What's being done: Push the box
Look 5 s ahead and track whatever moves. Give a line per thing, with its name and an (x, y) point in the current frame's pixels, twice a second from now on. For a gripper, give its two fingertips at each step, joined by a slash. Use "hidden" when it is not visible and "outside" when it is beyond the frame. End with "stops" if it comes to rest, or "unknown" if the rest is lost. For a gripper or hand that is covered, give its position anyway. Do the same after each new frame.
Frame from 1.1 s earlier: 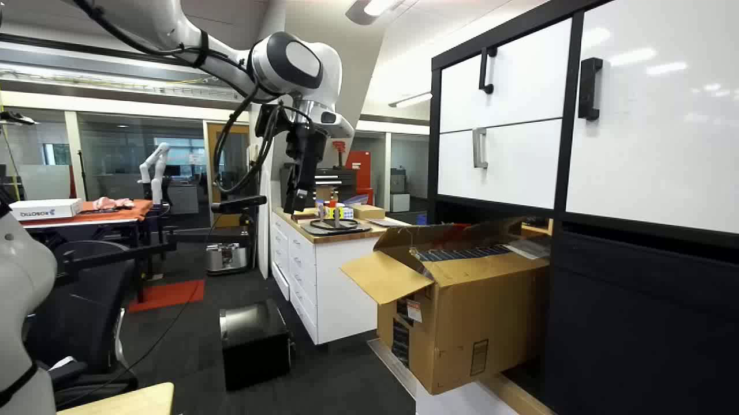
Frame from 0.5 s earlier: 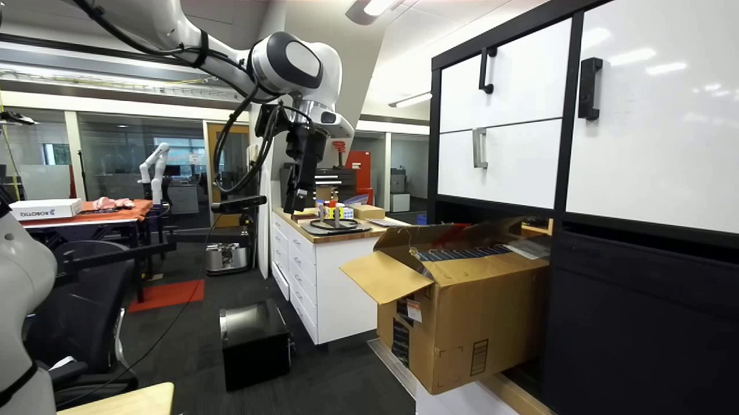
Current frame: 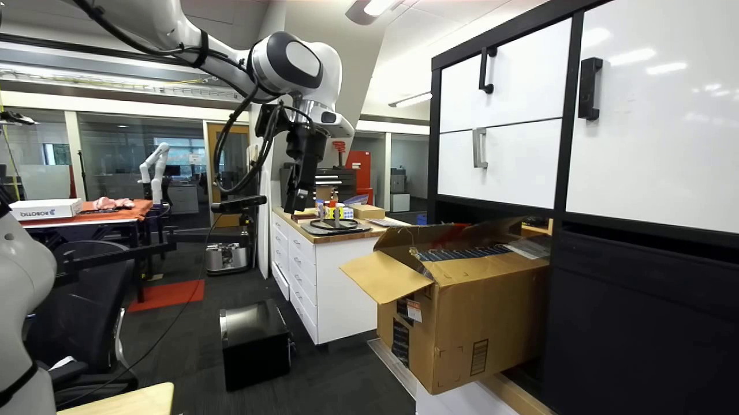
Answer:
open brown cardboard box: (458, 301) (458, 301) (458, 301) (458, 301) (458, 301) (458, 301) (458, 301) (459, 301) (461, 301) (472, 297) (485, 292)
gripper: (299, 211)/(291, 213) (311, 226)/(302, 226) (329, 260)/(320, 253) (347, 272)/(337, 262) (355, 289)/(344, 276) (357, 304)/(346, 288) (371, 325)/(363, 313) (393, 322)/(392, 320) (404, 313)/(403, 312) (417, 305)/(416, 305) (436, 297)/(435, 297)

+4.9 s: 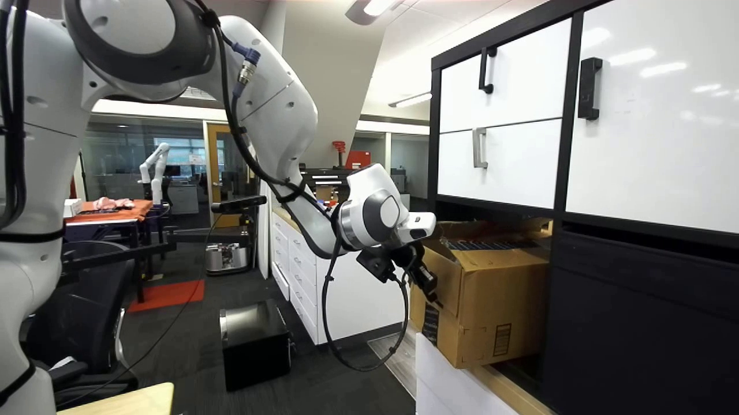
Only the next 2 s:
gripper: (431, 299)/(430, 298) (449, 297)/(448, 296) (453, 300)/(449, 297) (428, 291)/(413, 284) (385, 263)/(368, 259)

